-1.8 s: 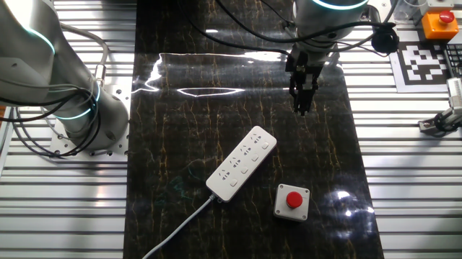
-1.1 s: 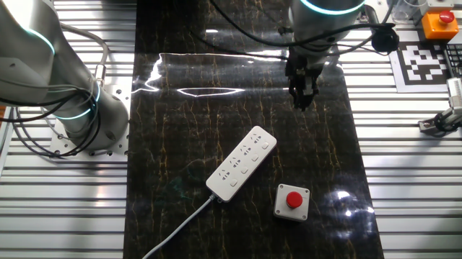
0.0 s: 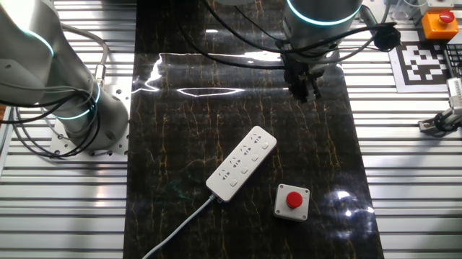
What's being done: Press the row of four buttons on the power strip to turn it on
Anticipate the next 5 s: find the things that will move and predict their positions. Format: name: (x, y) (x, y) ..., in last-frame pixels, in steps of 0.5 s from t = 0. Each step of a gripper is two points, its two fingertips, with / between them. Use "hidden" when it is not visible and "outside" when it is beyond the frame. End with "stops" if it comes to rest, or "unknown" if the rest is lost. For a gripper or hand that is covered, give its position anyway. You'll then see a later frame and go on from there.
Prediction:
gripper: (294, 95)/(294, 95) (293, 96)/(293, 96) (284, 116)/(284, 116) (264, 143)/(264, 143) (263, 152)/(263, 152) (261, 151)/(261, 151) (262, 152)/(262, 152) (262, 155)/(262, 155) (252, 161)/(259, 172) (239, 176)/(250, 189) (234, 180)/(245, 192)

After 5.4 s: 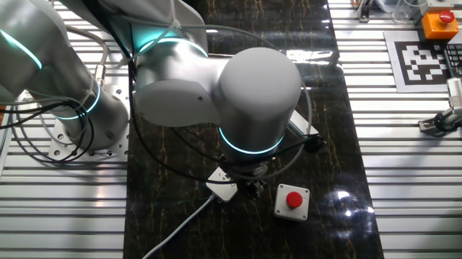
gripper: (234, 181)/(244, 193) (233, 183)/(244, 196) (233, 184)/(243, 196) (233, 184)/(243, 196) (235, 186)/(246, 198) (234, 185)/(245, 197) (237, 187)/(242, 193) (234, 186)/(244, 197) (235, 189)/(244, 198) (236, 186)/(244, 195) (244, 180)/(255, 193)

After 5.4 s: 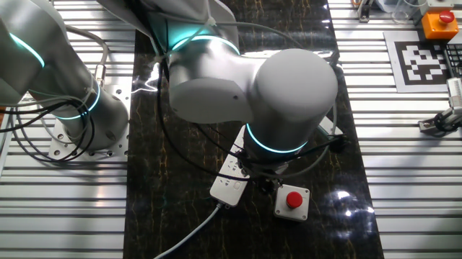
gripper: (247, 177)/(258, 189) (248, 175)/(258, 187) (246, 173)/(256, 185) (246, 173)/(256, 185) (246, 174)/(257, 186) (248, 164)/(258, 176) (253, 159)/(263, 171) (253, 160)/(262, 172) (252, 159)/(261, 170) (252, 158)/(262, 170) (255, 151)/(265, 163)

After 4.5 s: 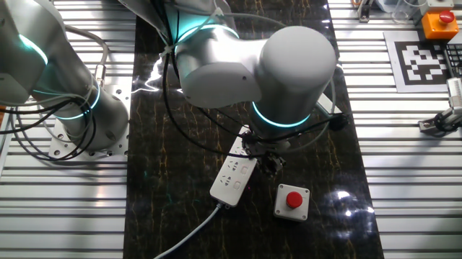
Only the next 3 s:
gripper: (254, 156)/(263, 168) (258, 150)/(267, 162) (259, 146)/(268, 158) (258, 146)/(267, 158) (258, 145)/(267, 157) (260, 145)/(269, 157) (261, 139)/(270, 151)

